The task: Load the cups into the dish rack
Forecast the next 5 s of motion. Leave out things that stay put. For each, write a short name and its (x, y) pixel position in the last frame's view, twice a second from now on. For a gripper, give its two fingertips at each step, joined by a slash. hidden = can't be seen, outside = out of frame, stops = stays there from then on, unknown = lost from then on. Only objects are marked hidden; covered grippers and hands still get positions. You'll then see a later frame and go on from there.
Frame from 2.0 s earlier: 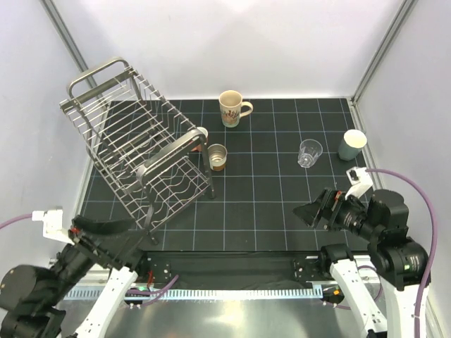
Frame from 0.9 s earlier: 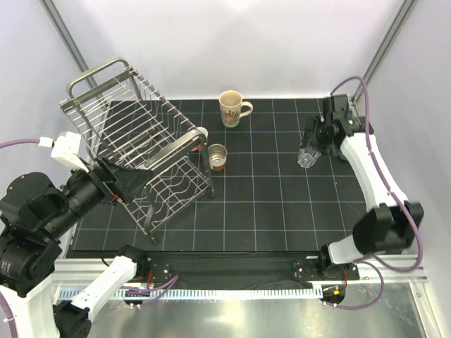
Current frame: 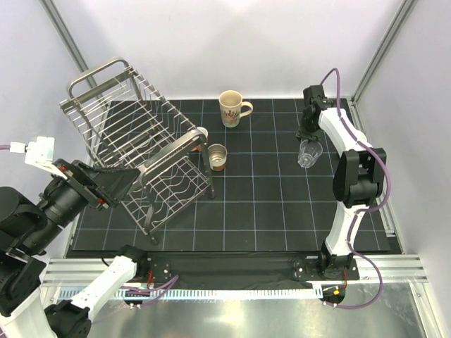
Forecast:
clear drinking glass: (309, 153) (309, 152) (298, 120) (255, 91) (219, 86) (196, 85) (181, 88) (176, 90) (148, 64) hidden hidden
robot's left gripper: (126, 166)/(140, 167) (129, 162)/(143, 162) (138, 147)/(154, 147) (152, 109)/(165, 107) (161, 82)/(168, 82) (168, 84)/(178, 96) (176, 80)/(186, 92) (174, 78)/(181, 86) (143, 57)/(161, 57) (115, 78)/(139, 72) (90, 87)/(111, 78)
robot's right gripper: (302, 142)/(309, 144) (304, 150)/(305, 150) (296, 113)/(296, 113) (263, 81)/(263, 82) (236, 83)/(236, 83) (216, 81)/(215, 81) (194, 88)/(193, 88) (196, 87)/(185, 93) (214, 110)/(214, 121) (265, 151)/(282, 152) (285, 157)/(307, 154)

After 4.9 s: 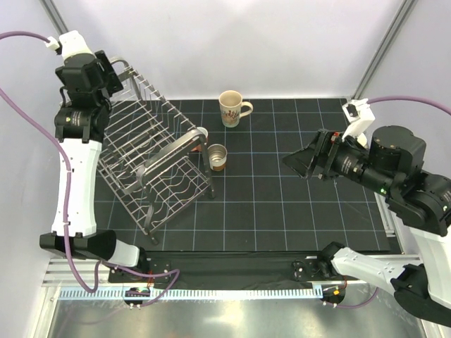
robot's left gripper: (88, 86)/(110, 77) (100, 91)/(121, 82) (99, 89)/(120, 80) (98, 89)/(120, 80) (93, 90)/(122, 78) (119, 92)/(150, 85) (118, 157)/(146, 174) (120, 185)/(147, 201) (122, 183)/(148, 197) (129, 177)/(155, 188) (130, 171)/(155, 181)
robot's right gripper: (283, 158)/(305, 155) (282, 155)/(305, 151) (281, 154)/(304, 151) (279, 154)/(302, 151) (277, 154)/(301, 151) (281, 148)/(308, 147) (308, 124)/(337, 129) (344, 126)/(367, 133) (360, 129)/(377, 141) (360, 138)/(372, 149) (354, 150)/(358, 154)

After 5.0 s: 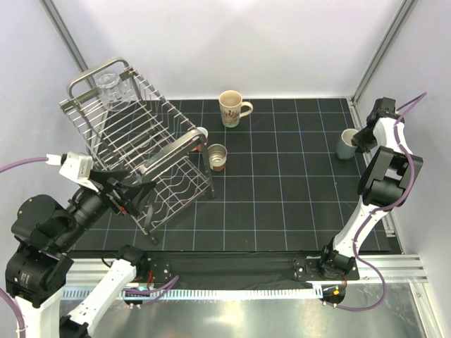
teal mug: (348, 144) (336, 136) (276, 106) (273, 126) (270, 123) (259, 126) (258, 128) (257, 130) (257, 131) (253, 122) (240, 116)
robot's left gripper: (131, 170)/(156, 180) (128, 157)/(153, 163) (165, 128)/(178, 128) (216, 130)/(215, 110) (232, 142)/(230, 117) (253, 140)/(253, 123) (258, 141)/(258, 127) (262, 150)/(263, 139) (262, 149)/(262, 145) (262, 141)/(262, 137) (253, 135)/(254, 131)
robot's right gripper: (354, 150)/(357, 153) (345, 142)/(346, 143) (290, 102)/(292, 102) (287, 115)/(288, 113) (281, 105)/(282, 103) (270, 109)/(272, 106) (272, 109)/(273, 106) (267, 113)/(268, 110) (267, 115)/(269, 112) (266, 111)/(275, 96) (263, 111)/(285, 82)

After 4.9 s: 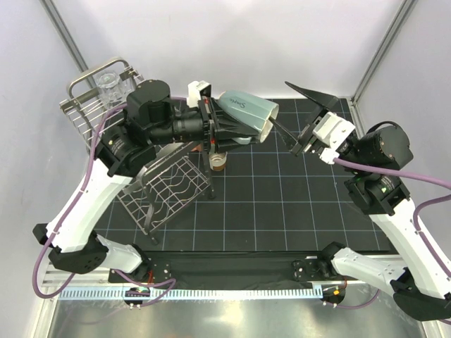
teal mug: (247, 117) (218, 112) (184, 107) (142, 95) (118, 88) hidden hidden hidden hidden hidden hidden
robot's left gripper: (256, 137)/(257, 133) (233, 133)/(234, 130) (193, 132)/(195, 131) (155, 122)/(158, 121) (126, 112)/(130, 110) (113, 121)/(116, 119) (110, 128)/(113, 127) (109, 128)/(112, 126) (108, 128)/(111, 126) (103, 127)/(116, 118) (104, 124)/(120, 112)
robot's right gripper: (265, 110)/(285, 82) (265, 109)/(289, 80) (289, 118)/(318, 95) (308, 137)/(338, 117) (309, 142)/(337, 123) (294, 151)/(318, 129) (287, 152)/(310, 130) (284, 153)/(306, 131) stops

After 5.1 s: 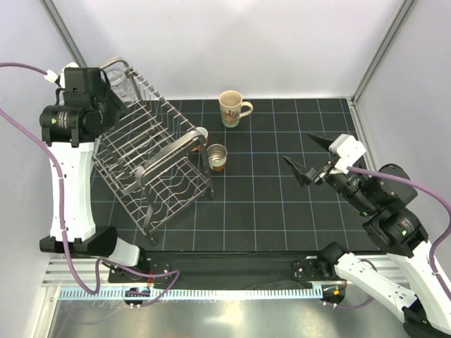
robot's left gripper: (107, 124)/(123, 111) (105, 122)/(123, 108) (113, 142)/(135, 137) (115, 175)/(140, 185) (110, 188)/(135, 198) (108, 186)/(133, 193) (106, 185)/(132, 190) (109, 183)/(135, 188) (109, 180)/(136, 185) (109, 180)/(135, 185) (104, 181)/(131, 185)
robot's right gripper: (284, 154)/(306, 133) (280, 161)/(301, 143) (252, 139)/(274, 125) (243, 95)/(260, 80) (233, 96)/(246, 83) (233, 100)/(244, 89) (233, 95)/(244, 86) (215, 98)/(225, 88) (216, 101)/(225, 93) (217, 106)/(227, 99) (219, 113)/(225, 107)

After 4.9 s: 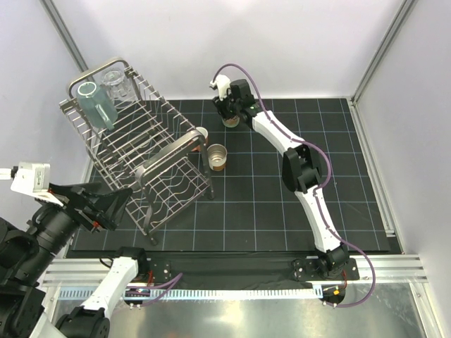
cream patterned mug: (233, 108) (233, 108) (234, 108) (244, 111) (255, 129) (263, 142) (269, 125) (278, 84) (282, 84) (286, 84) (288, 83)
robot's left gripper: (104, 181)/(132, 185) (100, 182)/(127, 186) (104, 183)/(128, 187) (131, 170)/(140, 171) (144, 165)/(150, 166) (163, 147)/(168, 145) (202, 135)/(211, 132) (230, 116)/(245, 116) (251, 105)/(265, 114) (278, 107)/(284, 116) (287, 107)/(291, 114)
robot's right gripper: (219, 113)/(226, 107) (222, 113)/(224, 110) (224, 110)/(226, 108) (238, 97)/(240, 97) (254, 101)/(257, 102) (266, 128)/(267, 129) (279, 112)/(280, 114) (298, 66)/(297, 69) (306, 67)/(304, 69) (311, 70)/(308, 72) (312, 70)/(310, 72)

